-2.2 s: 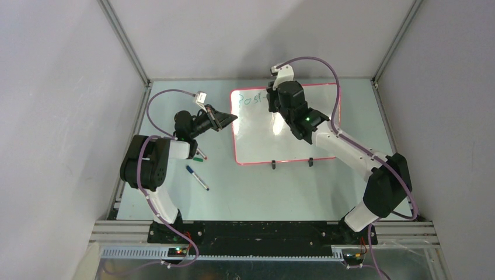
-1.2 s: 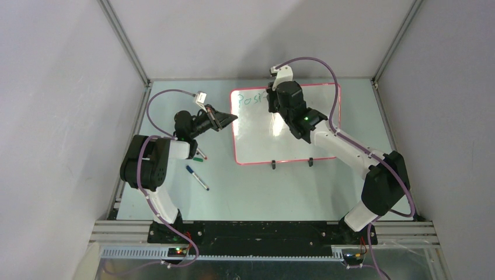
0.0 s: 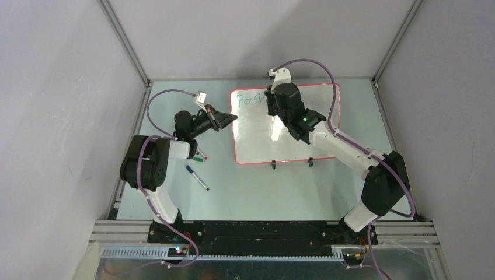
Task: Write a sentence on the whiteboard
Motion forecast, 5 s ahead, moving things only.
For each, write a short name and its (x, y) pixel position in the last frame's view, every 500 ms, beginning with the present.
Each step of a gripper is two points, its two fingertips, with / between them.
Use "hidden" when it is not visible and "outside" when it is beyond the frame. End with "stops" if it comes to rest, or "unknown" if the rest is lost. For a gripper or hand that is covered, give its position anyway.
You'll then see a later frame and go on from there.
green marker: (270, 95) (269, 97) (269, 98) (270, 100) (275, 99) (282, 99) (283, 102) (284, 104) stops
robot's left gripper: (236, 116)/(236, 116) (236, 116)/(236, 116) (236, 116)/(236, 116) (236, 116)/(236, 116) (236, 116)/(236, 116) (236, 116)/(236, 116) (236, 116)/(236, 116) (234, 118)/(236, 118) (228, 122)/(234, 123) (222, 121)/(233, 123) (219, 119)/(232, 123)
robot's right gripper: (270, 100)/(271, 99) (269, 103)/(271, 102) (270, 104)/(271, 104) (271, 106)/(272, 105) (273, 105)/(274, 105) (278, 101)/(280, 101) (277, 101)/(278, 101) (281, 104)/(283, 104) stops

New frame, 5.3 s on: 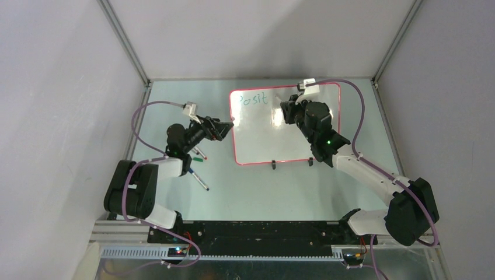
robot's left gripper: (220, 119)/(232, 123) (216, 117)/(229, 121) (223, 117)/(235, 120) (229, 115)/(235, 116) (232, 114)/(237, 116) (234, 120)/(240, 121) stops

